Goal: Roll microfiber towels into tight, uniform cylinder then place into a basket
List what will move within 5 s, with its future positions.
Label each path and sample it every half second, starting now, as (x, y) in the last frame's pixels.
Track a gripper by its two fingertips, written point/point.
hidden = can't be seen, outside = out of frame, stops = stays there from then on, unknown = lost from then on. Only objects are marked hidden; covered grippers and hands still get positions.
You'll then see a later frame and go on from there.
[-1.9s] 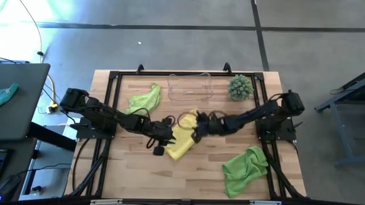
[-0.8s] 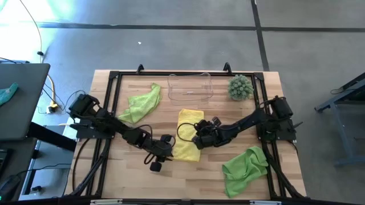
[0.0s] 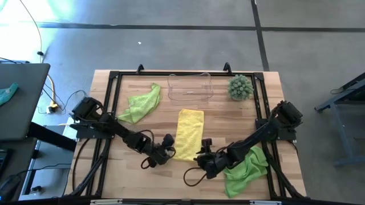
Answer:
robot's left gripper: (174, 151)/(170, 156) (178, 155)/(174, 159) (178, 156)/(175, 161) (179, 157)/(175, 162) (178, 158)/(176, 161) (177, 160)/(177, 161) (177, 155)/(176, 159) (177, 155)/(176, 159) (179, 152)/(178, 157) (180, 148)/(180, 151) (179, 150)/(179, 151)
robot's right gripper: (197, 162)/(196, 154) (202, 161)/(201, 153) (202, 161)/(200, 154) (199, 163)/(197, 156) (199, 161)/(199, 159) (196, 160)/(196, 160) (194, 163)/(194, 163) (193, 151)/(193, 151) (196, 150)/(196, 150) (196, 150)/(196, 150) (197, 157)/(198, 153)

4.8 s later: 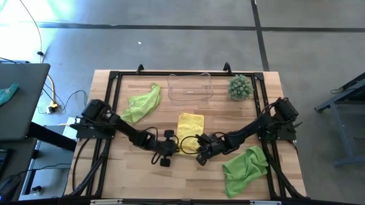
yellow microfiber towel: (190, 134) (190, 134) (190, 134) (191, 135) (191, 136) (192, 136) (193, 136) (194, 135) (190, 143) (189, 143) (191, 138)
robot's left gripper: (179, 149)/(179, 151) (180, 150)/(180, 151) (180, 150)/(180, 151) (180, 149)/(180, 152) (182, 157)/(181, 162) (181, 150)/(179, 155) (182, 152)/(179, 157) (180, 147)/(178, 152) (174, 160)/(174, 160) (176, 157)/(176, 157) (177, 149)/(177, 149)
robot's right gripper: (196, 150)/(197, 150) (198, 161)/(199, 156) (195, 159)/(195, 153) (198, 158)/(198, 150) (200, 154)/(200, 153) (200, 154)/(200, 154) (200, 154)/(200, 154) (199, 154)/(200, 154) (196, 161)/(196, 161) (194, 161)/(194, 161) (196, 161)/(197, 159)

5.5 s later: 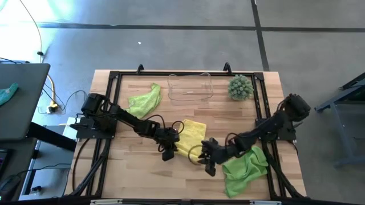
robot's left gripper: (177, 148)/(177, 149) (177, 148)/(177, 149) (178, 148)/(178, 148) (179, 147)/(179, 150) (179, 149)/(176, 154) (183, 150)/(180, 154) (183, 144)/(181, 148) (180, 148)/(180, 149) stops

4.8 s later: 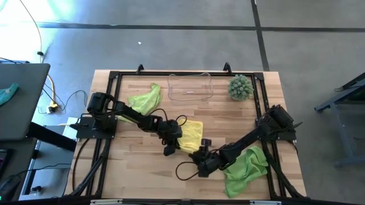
robot's left gripper: (178, 150)/(178, 150) (178, 150)/(178, 151) (177, 152)/(176, 154) (171, 145)/(170, 149) (170, 148)/(168, 152) (176, 145)/(175, 149) (180, 137)/(180, 140) (176, 143)/(176, 144) stops
robot's right gripper: (194, 159)/(194, 152) (196, 156)/(197, 150) (197, 154)/(198, 152) (195, 154)/(195, 154) (191, 150)/(191, 150) (196, 144)/(196, 144) (191, 146)/(191, 146) (191, 149)/(193, 147) (191, 150)/(192, 146) stops

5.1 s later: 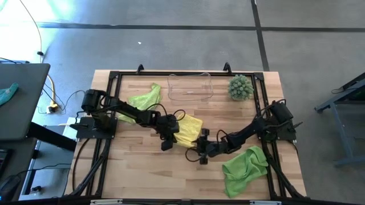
robot's left gripper: (176, 142)/(176, 142) (177, 139)/(176, 142) (181, 139)/(179, 142) (180, 136)/(179, 139) (172, 150)/(172, 150) (174, 146)/(174, 147) (175, 146)/(176, 147) (180, 144)/(180, 145) (181, 137)/(179, 141) (180, 145)/(177, 149) (178, 138)/(176, 143)
robot's right gripper: (190, 149)/(191, 143) (194, 147)/(195, 146) (195, 146)/(195, 146) (194, 146)/(194, 146) (194, 157)/(194, 154) (186, 158)/(186, 154) (187, 155)/(188, 149) (193, 152)/(194, 146) stops

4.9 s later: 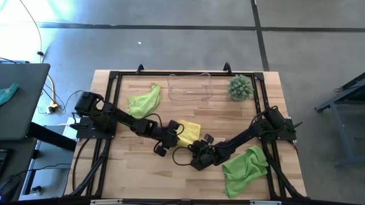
robot's left gripper: (180, 139)/(177, 143) (177, 140)/(176, 144) (177, 141)/(177, 141) (177, 141)/(177, 142) (178, 136)/(176, 140) (175, 141)/(173, 145) (178, 139)/(176, 143) (187, 139)/(186, 143) (183, 137)/(182, 141) (180, 140)/(180, 142) (179, 139)/(179, 140)

